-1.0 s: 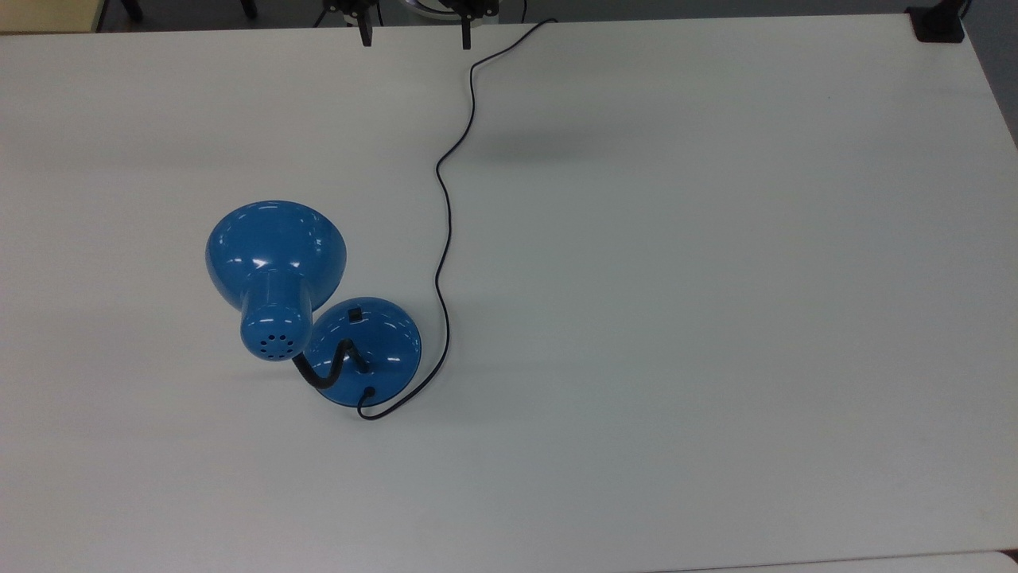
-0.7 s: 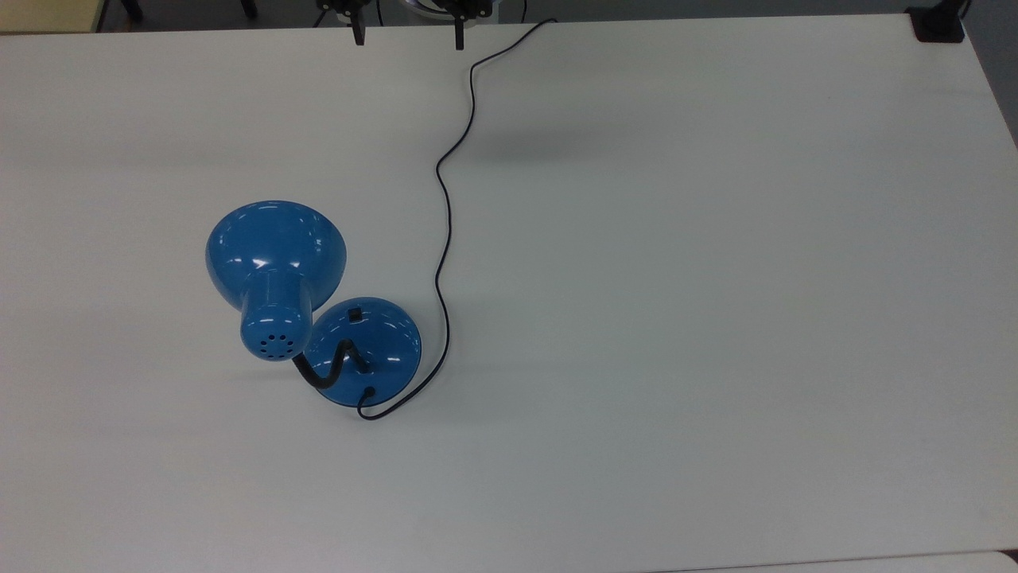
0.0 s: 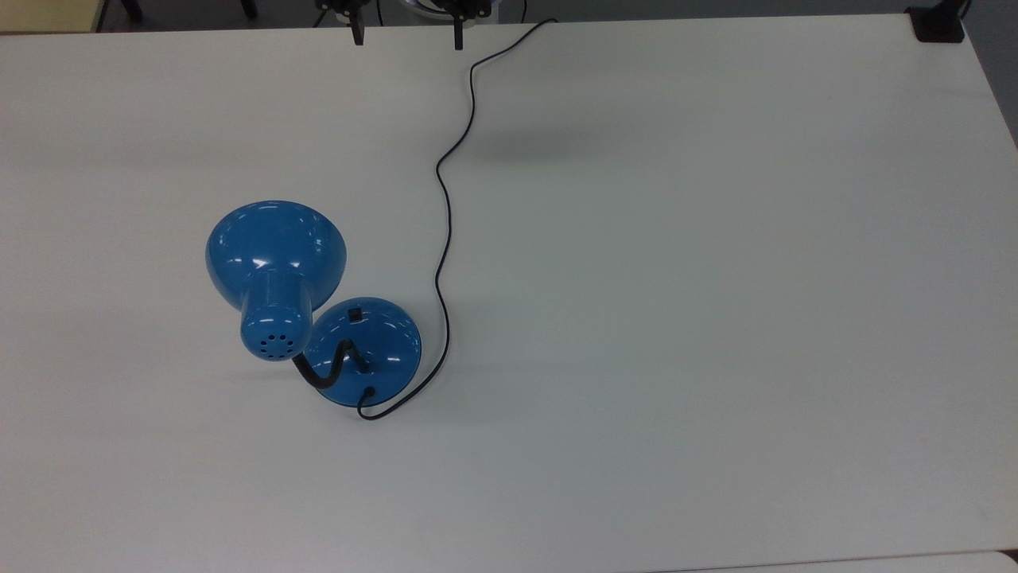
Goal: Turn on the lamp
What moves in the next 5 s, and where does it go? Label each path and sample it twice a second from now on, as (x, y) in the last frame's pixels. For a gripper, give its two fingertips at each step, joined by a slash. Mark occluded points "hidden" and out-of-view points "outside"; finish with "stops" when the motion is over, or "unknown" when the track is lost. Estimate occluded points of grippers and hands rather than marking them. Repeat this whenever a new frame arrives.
gripper: (365, 39)/(455, 43) (379, 46)/(442, 48) (411, 51)/(412, 51) (411, 52)/(412, 52) (419, 105)/(420, 105) (390, 179)/(391, 179) (345, 246)/(346, 246) (337, 281)/(337, 281) (346, 301)/(347, 301) (354, 316)/(355, 316) (355, 320)/(356, 320)

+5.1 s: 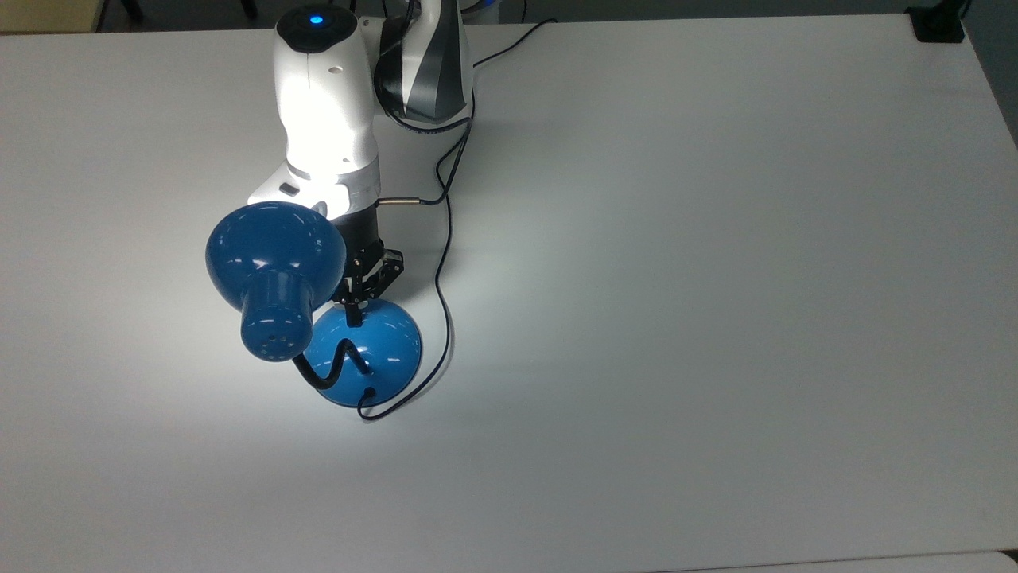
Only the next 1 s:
gripper: (355, 320)/(356, 320) (361, 262)/(362, 262) (389, 155)/(390, 155)

